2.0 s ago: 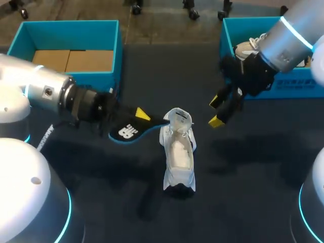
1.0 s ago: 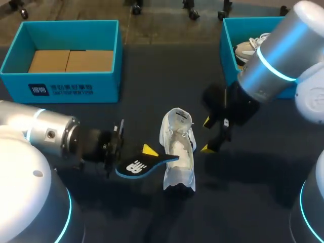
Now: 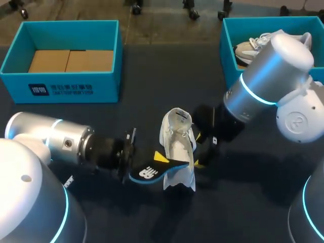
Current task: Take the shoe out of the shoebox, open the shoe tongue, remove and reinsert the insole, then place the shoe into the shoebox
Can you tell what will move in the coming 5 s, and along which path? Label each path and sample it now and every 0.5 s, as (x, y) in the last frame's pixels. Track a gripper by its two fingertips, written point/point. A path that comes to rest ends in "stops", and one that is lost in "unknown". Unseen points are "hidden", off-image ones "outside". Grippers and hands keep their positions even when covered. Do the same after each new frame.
black insole with blue edge: (156, 170) (164, 174) (166, 174) (169, 173) (171, 169) (176, 165) (180, 160) (182, 163) (183, 164) (184, 161) (183, 156)
robot's left gripper: (168, 163)/(168, 165) (173, 165)/(172, 167) (175, 165)/(175, 167) (178, 164)/(178, 166) (177, 162)/(177, 164) (179, 161)/(179, 162) (180, 159)/(180, 160) (182, 158)/(182, 160) (182, 154)/(182, 163) (186, 155)/(186, 159) (182, 156)/(181, 158)

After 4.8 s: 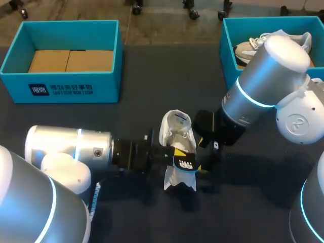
black insole with blue edge: (184, 158) (180, 152) (181, 152) (182, 152) (182, 150) (181, 146) (182, 149) (181, 147) stops
robot's left gripper: (185, 156)/(184, 158) (181, 155)/(180, 157) (186, 151)/(186, 159) (186, 156)/(185, 158) (186, 152)/(186, 153) (187, 149)/(186, 155) (185, 158)/(184, 159) (185, 152)/(185, 153) (187, 154)/(187, 156) (185, 154)/(184, 156) (190, 147)/(188, 159)

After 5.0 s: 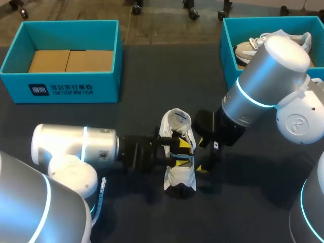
robot's left gripper: (190, 147)/(188, 159) (185, 156)/(184, 158) (188, 148)/(184, 159) (181, 144)/(176, 158) (172, 145)/(164, 157) (164, 136)/(154, 145) (157, 135)/(146, 140) (155, 139)/(154, 139) (162, 143)/(162, 143) (168, 147)/(167, 147) (172, 150)/(172, 150)
robot's right gripper: (200, 171)/(201, 149) (200, 171)/(201, 149) (200, 171)/(201, 149) (203, 170)/(204, 148) (232, 161)/(228, 139) (242, 157)/(239, 135) (246, 155)/(243, 133) (267, 150)/(263, 129) stops

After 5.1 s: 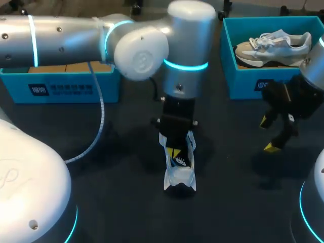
robot's left gripper: (173, 155)/(173, 155) (174, 163)/(173, 163) (174, 160)/(173, 160) (168, 164)/(168, 164) (176, 164)/(175, 164) (176, 169)/(176, 169) (183, 168)/(183, 168) (181, 164)/(181, 164) (176, 165)/(175, 165) (181, 166)/(181, 166) (183, 160)/(183, 160)

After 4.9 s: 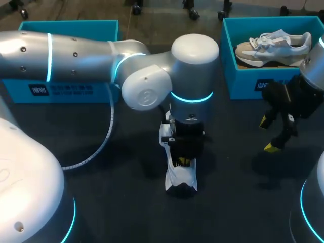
robot's left gripper: (184, 161)/(184, 161) (184, 160)/(183, 160) (179, 170)/(179, 170) (179, 161)/(178, 161) (180, 155)/(178, 156) (187, 149)/(165, 153) (191, 141)/(164, 144) (190, 120)/(163, 125) (189, 111)/(173, 113) (179, 137)/(175, 137) (179, 126)/(172, 127)

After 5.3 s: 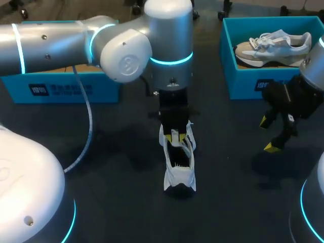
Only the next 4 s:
robot's left gripper: (179, 138)/(171, 139) (179, 139)/(172, 140) (181, 140)/(173, 141) (186, 132)/(162, 139) (187, 135)/(163, 150) (185, 145)/(173, 167) (179, 155)/(180, 180) (180, 167)/(182, 191) (178, 180)/(179, 191)

